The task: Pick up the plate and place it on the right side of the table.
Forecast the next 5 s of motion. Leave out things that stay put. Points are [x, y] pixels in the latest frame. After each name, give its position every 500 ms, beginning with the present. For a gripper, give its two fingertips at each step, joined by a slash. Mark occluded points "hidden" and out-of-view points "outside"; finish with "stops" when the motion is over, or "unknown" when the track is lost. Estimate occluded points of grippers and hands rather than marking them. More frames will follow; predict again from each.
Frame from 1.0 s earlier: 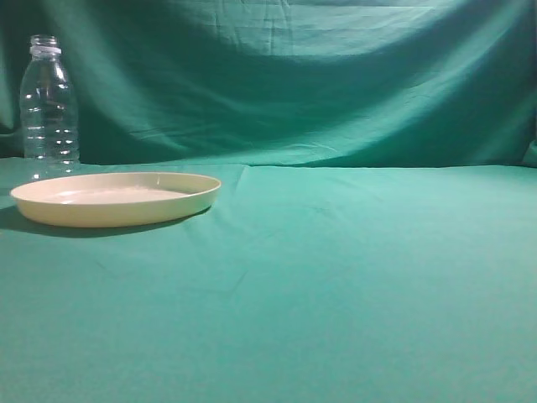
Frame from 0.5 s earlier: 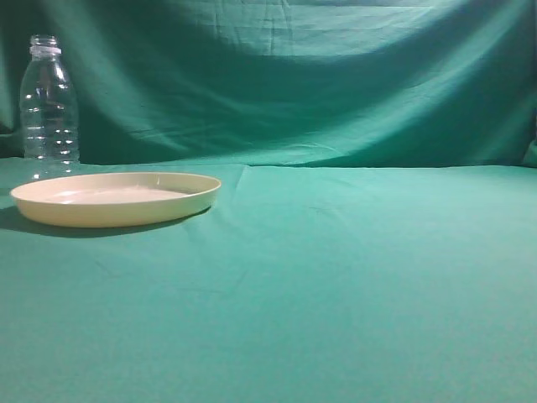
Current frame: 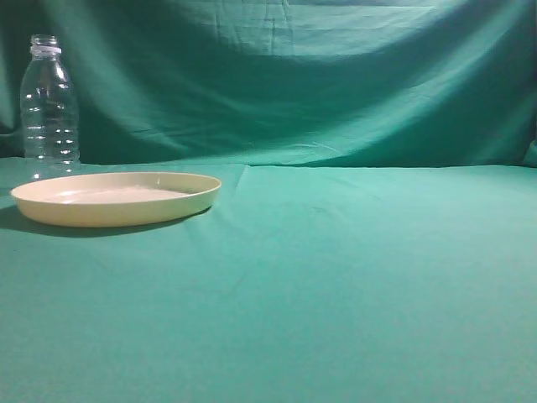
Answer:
cream round plate: [116, 199] [116, 199] [116, 199] [116, 199] [116, 199] [116, 199] [128, 190] [233, 168] [432, 145] [498, 167] [501, 204]
black robot gripper: outside outside outside outside outside [185, 180]/[252, 178] [209, 179]/[239, 180] [232, 152]/[238, 151] outside outside outside

